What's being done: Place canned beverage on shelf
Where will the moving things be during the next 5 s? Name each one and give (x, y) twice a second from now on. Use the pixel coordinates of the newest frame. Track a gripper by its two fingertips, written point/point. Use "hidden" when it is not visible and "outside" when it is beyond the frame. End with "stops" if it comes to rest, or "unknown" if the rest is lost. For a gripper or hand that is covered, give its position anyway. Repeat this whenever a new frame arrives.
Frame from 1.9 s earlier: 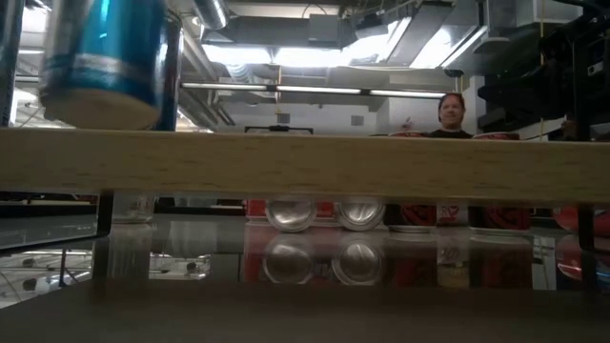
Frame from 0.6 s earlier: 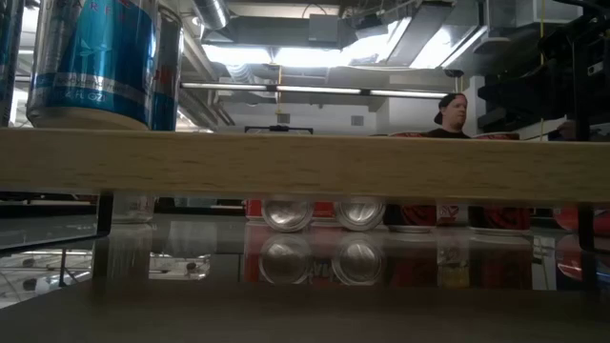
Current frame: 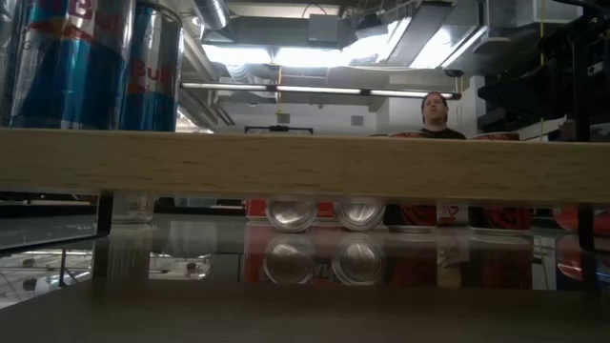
left gripper: outside outside outside outside outside outside (255, 40)/(261, 40) (228, 72)/(234, 71) (197, 114)/(203, 114) (181, 106)/(187, 106) (189, 109)/(195, 109)

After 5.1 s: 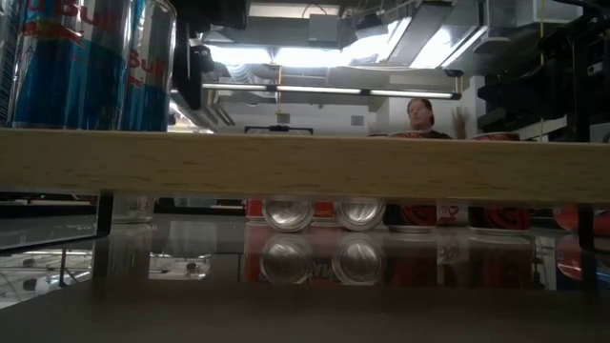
left gripper: (192, 110)/(198, 110) (230, 83)/(235, 81) (239, 60)/(243, 50) (245, 67)/(245, 47) (247, 67)/(247, 48) (246, 67)/(246, 49) (244, 71)/(242, 52) stops
right gripper: (478, 92)/(478, 122) (475, 92)/(478, 120) (468, 51)/(472, 51) (442, 38)/(449, 27) (392, 61)/(401, 70) (371, 99)/(375, 104) (372, 108)/(376, 111) (371, 130)/(375, 132) (368, 136)/(373, 138) stops

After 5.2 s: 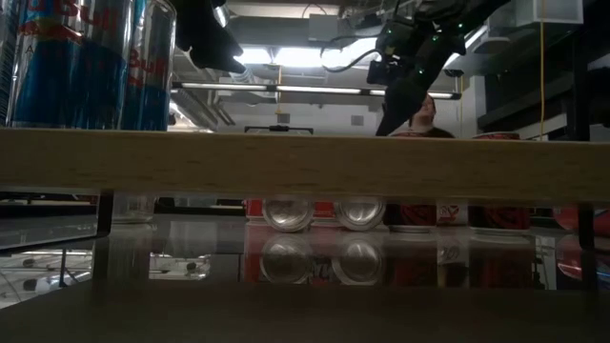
white Peach Vibe can: (382, 179) (382, 179) (382, 179) (382, 179) (382, 179) (382, 179) (382, 179) (382, 179) (382, 179) (376, 157) (364, 122)
right gripper: (375, 135)/(379, 137) (373, 136)/(379, 138) (372, 136)/(378, 138) (372, 136)/(379, 138) (373, 137)/(381, 139) (373, 141)/(387, 143) (373, 145)/(391, 147) (373, 147)/(391, 149) (373, 163)/(393, 165) (367, 141)/(384, 144) (357, 103)/(372, 107)

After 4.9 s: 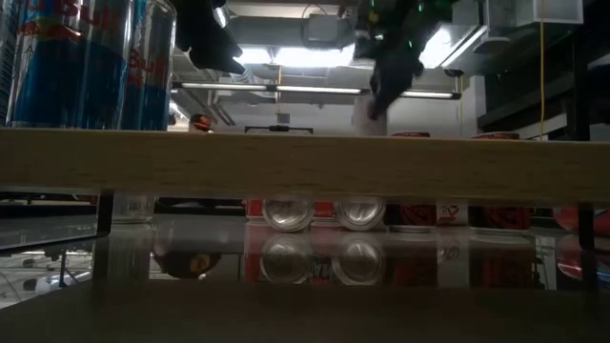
white Peach Vibe can: (370, 134) (342, 74) (305, 26) (266, 24) (258, 50) (263, 49) (270, 48) (274, 48) (279, 49) (285, 50) (289, 52)
right gripper: (362, 116)/(375, 120) (335, 50)/(361, 56) (296, 6)/(339, 10) (256, 0)/(317, 0) (247, 0)/(316, 0) (249, 0)/(318, 0) (253, 0)/(320, 0) (256, 0)/(323, 0) (259, 0)/(325, 0) (261, 0)/(328, 0) (263, 0)/(331, 0)

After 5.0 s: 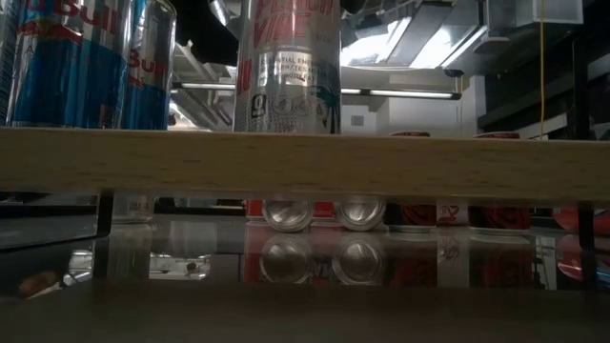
white Peach Vibe can: (289, 52) (294, 56) (294, 56) (294, 56) (294, 56) (294, 56) (291, 56) (275, 55) (260, 54) (236, 50) (176, 30)
right gripper: (263, 0)/(331, 0) (265, 0)/(334, 0) (265, 0)/(334, 0) (265, 0)/(334, 0) (265, 0)/(334, 0) (265, 0)/(334, 0) (262, 0)/(331, 1) (249, 0)/(317, 4) (235, 0)/(303, 7) (215, 0)/(284, 8) (172, 0)/(248, 0)

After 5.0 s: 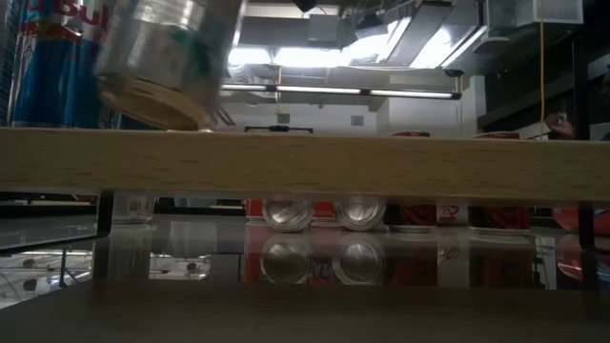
white Peach Vibe can: (176, 30) (181, 44) (176, 45) (175, 46) (172, 50) stops
right gripper: (172, 0)/(248, 0) (164, 0)/(240, 4) (162, 0)/(239, 4) (162, 0)/(238, 4) (157, 8)/(221, 27) (157, 8)/(223, 29) (195, 19)/(252, 35) (283, 54)/(291, 62) (300, 58)/(309, 66) (312, 58)/(320, 65) (318, 58)/(327, 65)

